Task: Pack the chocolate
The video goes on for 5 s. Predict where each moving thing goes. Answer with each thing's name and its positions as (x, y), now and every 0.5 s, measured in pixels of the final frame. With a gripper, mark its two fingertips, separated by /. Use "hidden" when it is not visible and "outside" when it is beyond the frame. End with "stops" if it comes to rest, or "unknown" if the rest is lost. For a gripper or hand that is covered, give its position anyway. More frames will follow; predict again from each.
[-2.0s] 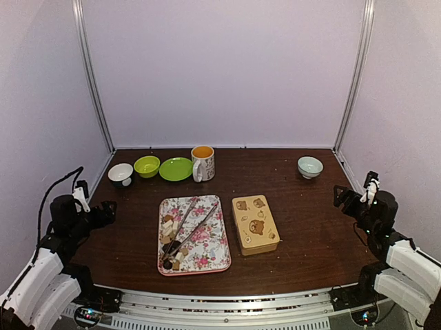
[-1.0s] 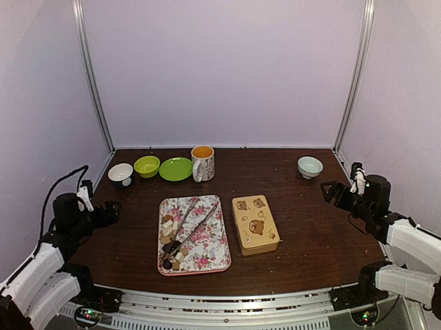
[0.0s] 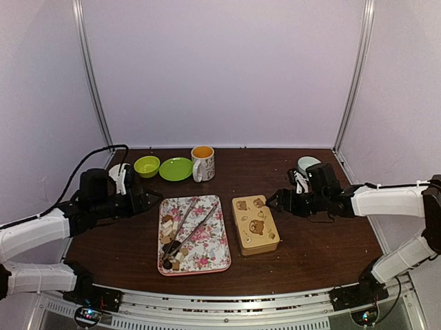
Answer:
yellow bear-print lid: (255, 221) (255, 221) (253, 222) (252, 222) (256, 222) (265, 222) (277, 226) (291, 234) stops
robot's left gripper: (148, 203)/(163, 197) (196, 211)/(213, 207) (225, 226)/(240, 221) (231, 225)/(244, 221) (235, 223)/(244, 221) (239, 214)/(246, 211) (239, 216)/(247, 214) (239, 217)/(247, 216) (218, 210)/(234, 212) (184, 207)/(209, 217) (177, 216)/(201, 228)
robot's right gripper: (266, 203)/(283, 207) (258, 214)/(273, 217) (255, 217)/(270, 219) (254, 218)/(269, 220) (256, 217)/(271, 219) (257, 212)/(271, 214) (265, 208)/(282, 208) (277, 217)/(300, 216) (286, 220)/(309, 217) (284, 201)/(308, 200) (300, 191)/(325, 186)

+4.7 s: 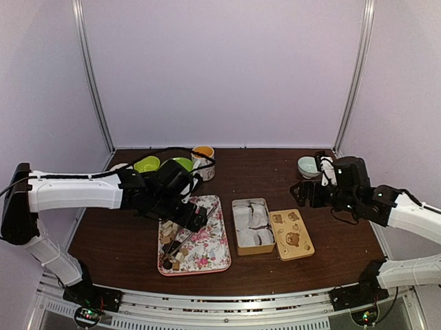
metal tongs: (187, 228) (187, 228) (187, 228) (187, 228) (187, 228) (187, 228) (187, 229) (185, 225) (182, 215) (161, 206) (147, 222)
robot's left gripper: (181, 210)/(206, 222) (177, 215)/(201, 226) (180, 222)/(203, 232) (180, 223)/(198, 231) (179, 223)/(199, 232) (178, 228)/(195, 236) (177, 230)/(196, 238) (179, 232)/(192, 238) (178, 215)/(190, 220) (158, 203)/(172, 208) (144, 221)/(155, 225)
robot's right gripper: (291, 189)/(316, 187) (303, 190)/(328, 184) (309, 189)/(335, 183) (312, 192)/(338, 187) (314, 191)/(339, 187) stops

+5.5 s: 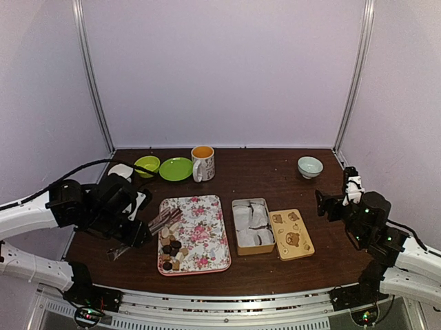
metal tongs: (146, 233) (149, 236) (150, 236) (151, 238) (152, 242) (153, 241) (154, 239) (157, 233) (172, 222) (199, 216) (211, 215)
white chocolate piece: (174, 227) (174, 227) (174, 227) (174, 227) (174, 227) (175, 226) (175, 224) (181, 219) (203, 206) (231, 201) (241, 202)
robot's left gripper: (141, 234)/(151, 238) (143, 238)/(154, 243) (145, 238)/(155, 243) (146, 241)/(155, 245) (148, 243)/(157, 248) (149, 244)/(157, 249) (151, 242)/(157, 246) (154, 234)/(161, 237) (172, 223)/(178, 225) (200, 220)/(205, 222) (213, 220)/(219, 223)

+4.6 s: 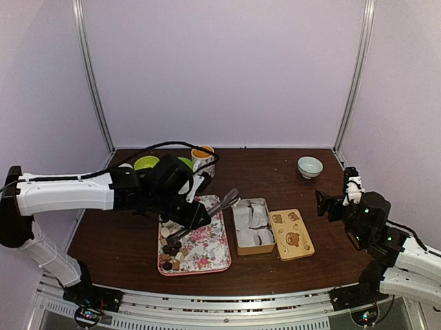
metal tongs: (203, 216) (214, 215) (216, 214) (213, 210) (186, 214) (157, 225) (152, 231) (147, 235) (147, 236) (152, 236) (157, 232)
white chocolate piece: (235, 201) (243, 203) (243, 204) (241, 210) stops
white chocolate piece: (167, 224) (167, 224) (167, 224) (167, 224) hidden (167, 224) (167, 224) (167, 224) (168, 224) (172, 224) (179, 221)
robot's left gripper: (204, 219)/(210, 222) (215, 219)/(221, 221) (215, 216)/(222, 219) (210, 213)/(221, 218) (181, 210)/(193, 216) (149, 225)/(161, 231) (144, 233)/(156, 239) (140, 234)/(151, 241) (142, 238)/(151, 244) (150, 235)/(158, 241) (154, 233)/(160, 237)

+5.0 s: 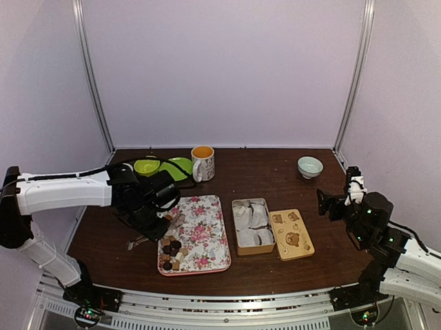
metal tongs: (157, 232) (178, 213) (209, 215) (226, 217) (232, 215) (227, 216) (206, 211) (179, 218) (163, 221) (153, 222) (150, 225)
white chocolate piece: (180, 221) (210, 200) (241, 203) (256, 205) (261, 205) (258, 207) stops
robot's left gripper: (154, 232)/(161, 236) (173, 215)/(179, 218) (213, 218)/(219, 220) (227, 219)/(233, 221) (232, 219)/(239, 221) (228, 219)/(237, 221) (208, 208)/(218, 212) (176, 219)/(183, 222) (163, 222)/(166, 223) (151, 222)/(158, 224) (143, 225)/(154, 230)

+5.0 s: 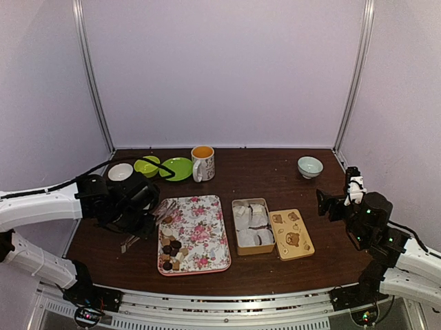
metal tongs: (150, 225) (153, 229) (151, 234) (149, 237) (151, 234) (152, 234) (159, 226) (186, 228) (203, 240) (209, 245) (217, 242)
round brown chocolate: (167, 219) (167, 219) (167, 219) (168, 219) (169, 219) (171, 216) (183, 209) (221, 213) (241, 228) (247, 234) (255, 232)
robot's left gripper: (144, 225)/(154, 229) (146, 229)/(158, 234) (144, 233)/(155, 238) (143, 236)/(154, 241) (147, 232)/(157, 237) (148, 234)/(155, 238) (152, 225)/(158, 229) (187, 230)/(192, 233) (203, 242)/(207, 246) (209, 248)/(214, 252) (216, 244)/(220, 248)

